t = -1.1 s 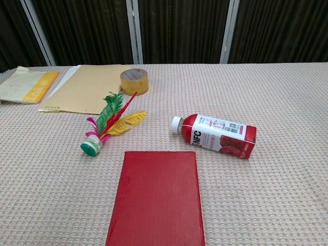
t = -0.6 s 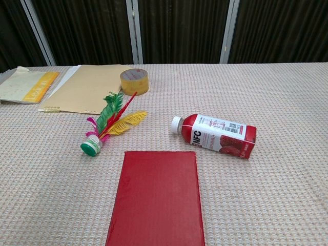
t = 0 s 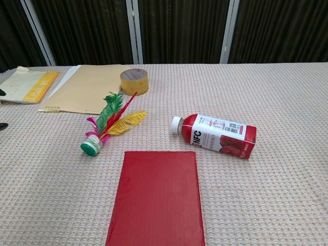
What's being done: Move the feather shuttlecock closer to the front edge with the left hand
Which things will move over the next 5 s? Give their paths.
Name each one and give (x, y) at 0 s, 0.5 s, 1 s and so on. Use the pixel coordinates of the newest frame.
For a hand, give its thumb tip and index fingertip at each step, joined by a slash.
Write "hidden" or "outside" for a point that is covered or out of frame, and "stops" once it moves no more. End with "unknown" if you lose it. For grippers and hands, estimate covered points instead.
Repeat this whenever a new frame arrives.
colorful feather shuttlecock: (111, 125) (111, 125) (111, 124) (111, 124) (114, 124) (121, 121) (119, 117) (96, 111) (72, 138) (51, 165) (43, 175)
left robot hand: (8, 125)/(6, 94) (65, 130)/(58, 115) (90, 134)/(83, 122) (108, 133)/(100, 120) (120, 125)/(109, 112) (135, 120)/(123, 108) (135, 104)/(123, 100) (115, 102)/(102, 103) (94, 129)/(81, 127) (69, 155)/(64, 147) (56, 164)/(59, 150)

